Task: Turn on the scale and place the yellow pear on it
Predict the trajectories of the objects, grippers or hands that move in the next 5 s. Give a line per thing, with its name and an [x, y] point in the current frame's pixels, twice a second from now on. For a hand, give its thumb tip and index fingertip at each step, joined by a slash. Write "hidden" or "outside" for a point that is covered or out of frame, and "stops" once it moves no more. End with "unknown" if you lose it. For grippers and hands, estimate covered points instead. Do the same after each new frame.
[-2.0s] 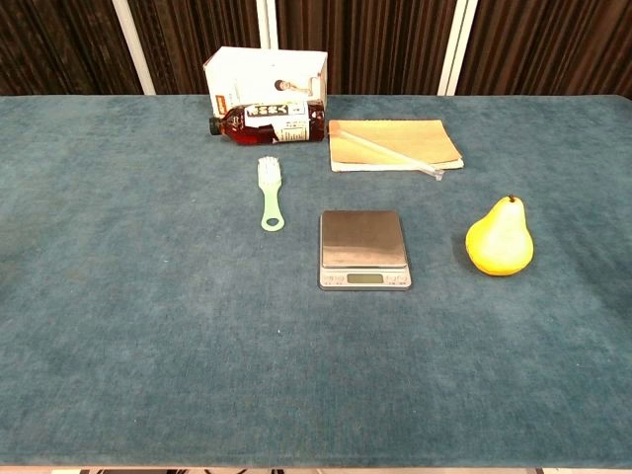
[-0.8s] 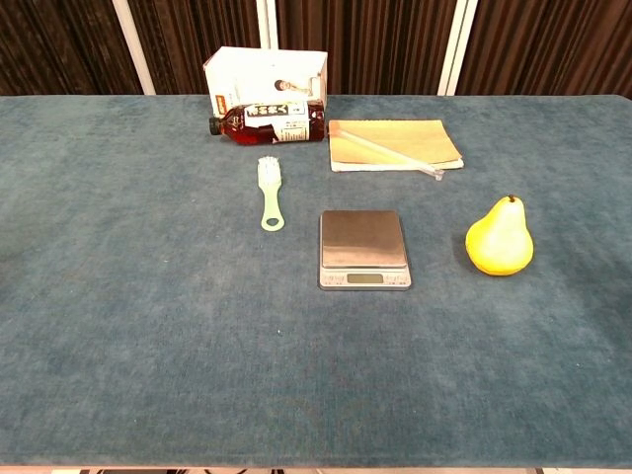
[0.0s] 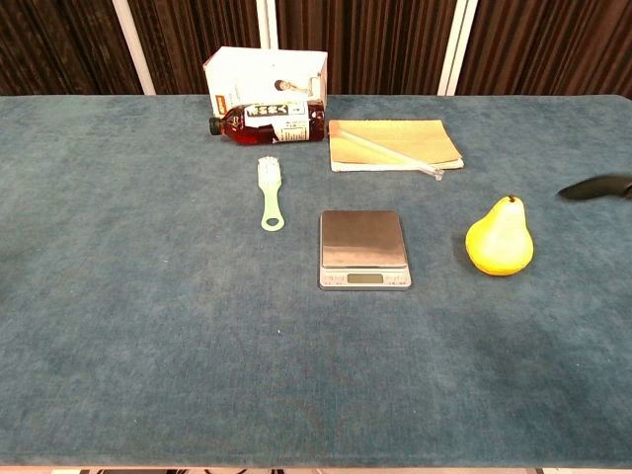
silver and black robot hand: [630, 316]/[560, 194] [587, 345]/[408, 243] [517, 341]/[371, 262] [467, 327]/[350, 260] [427, 325]/[327, 263] [424, 328]/[328, 265] [423, 336]/[327, 274] [420, 339]/[325, 276] [421, 339]/[325, 276] [420, 340]/[325, 276] [416, 341]/[323, 276]

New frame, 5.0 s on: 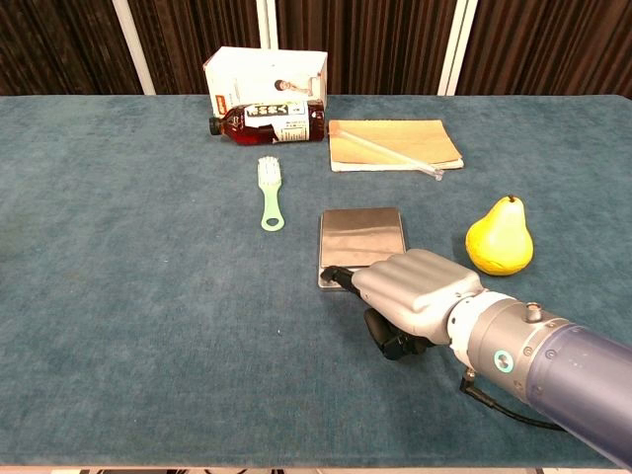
yellow pear: [500, 239] [500, 239] [500, 239] [500, 239] [500, 239] [500, 239] [499, 241] [495, 235] [435, 189] [373, 185] [360, 201]
silver and black robot hand: [416, 341]/[323, 276] [412, 338]/[322, 275] [357, 270]/[318, 199] [393, 183]/[373, 93] [446, 179]/[442, 105] [480, 220]/[478, 149] [484, 249]/[481, 179] [476, 244]/[473, 188] [416, 199]/[411, 142] [350, 198]/[347, 139] [337, 216]/[333, 157]

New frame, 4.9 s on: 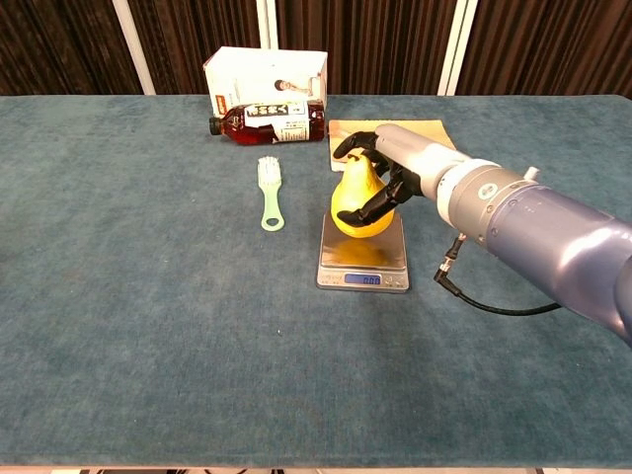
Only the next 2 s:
yellow pear: [361, 199] [354, 208] [358, 223] [366, 224] [366, 225]
silver and black robot hand: [339, 214]/[335, 155] [331, 224]/[327, 166] [333, 237]/[329, 151] [353, 197]/[354, 95] [447, 134]/[449, 3]

